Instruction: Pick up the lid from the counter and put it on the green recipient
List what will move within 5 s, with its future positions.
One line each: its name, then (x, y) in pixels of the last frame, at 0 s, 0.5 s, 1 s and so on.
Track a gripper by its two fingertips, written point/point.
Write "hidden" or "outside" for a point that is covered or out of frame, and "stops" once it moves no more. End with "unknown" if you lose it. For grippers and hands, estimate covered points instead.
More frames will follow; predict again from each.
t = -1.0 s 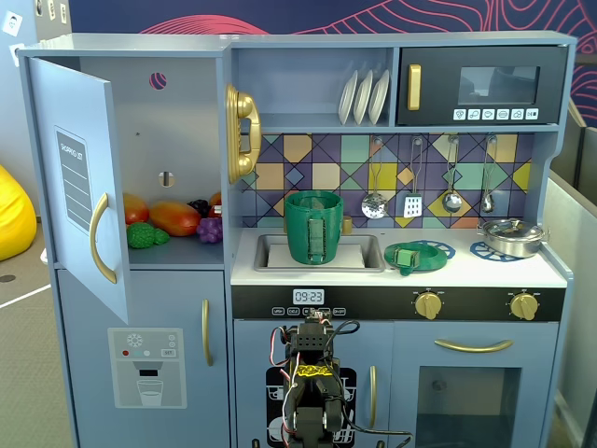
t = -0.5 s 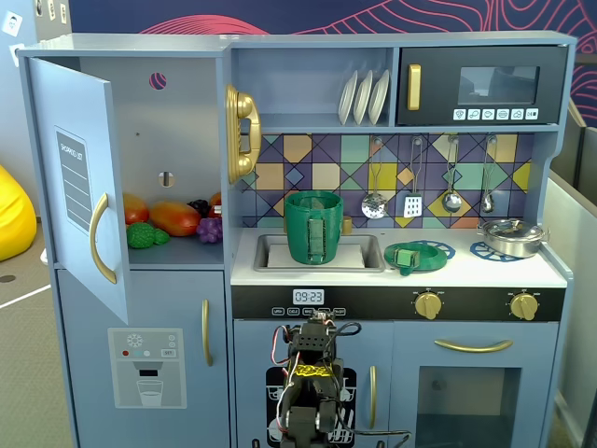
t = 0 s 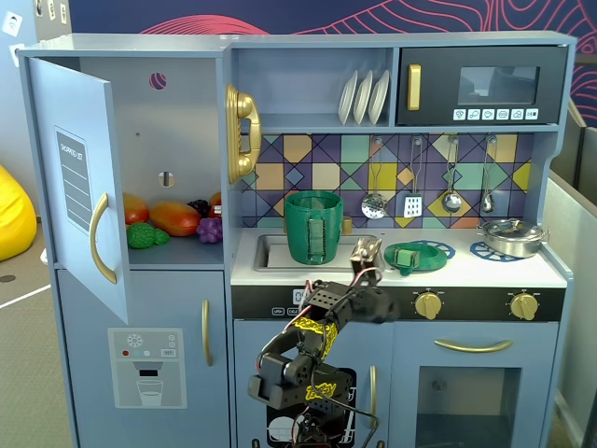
green lid: (415, 257) (415, 257) (415, 257) (415, 257) (415, 257) (414, 256) (407, 232) (375, 193) (322, 177) (317, 187) (314, 198)
black robot gripper: (371, 272)/(382, 273) (379, 266)/(399, 271) (387, 259)/(416, 269) (389, 253)/(421, 261) (391, 252)/(419, 260) (394, 253)/(414, 259) (388, 230)/(407, 236) (360, 196)/(379, 199) (314, 183)/(334, 183) (312, 189)/(332, 189) (310, 199)/(330, 199)

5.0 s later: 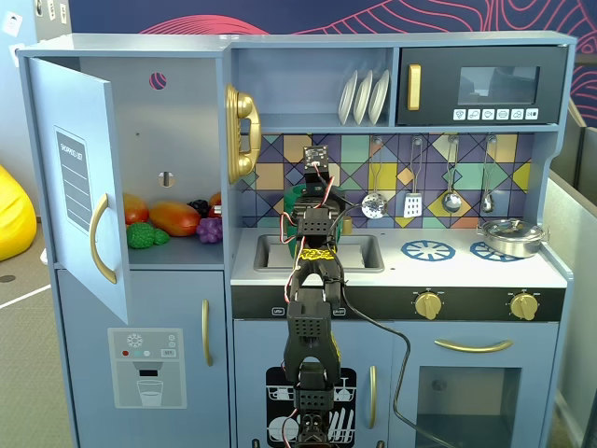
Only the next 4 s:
black robot gripper: (310, 199)/(330, 199) (309, 199)/(330, 199) (309, 201)/(331, 201) (297, 196)/(334, 198) (306, 226)/(330, 226) (313, 259)/(326, 259) (313, 309)/(321, 309) (314, 318)/(320, 318) (314, 317)/(320, 317)

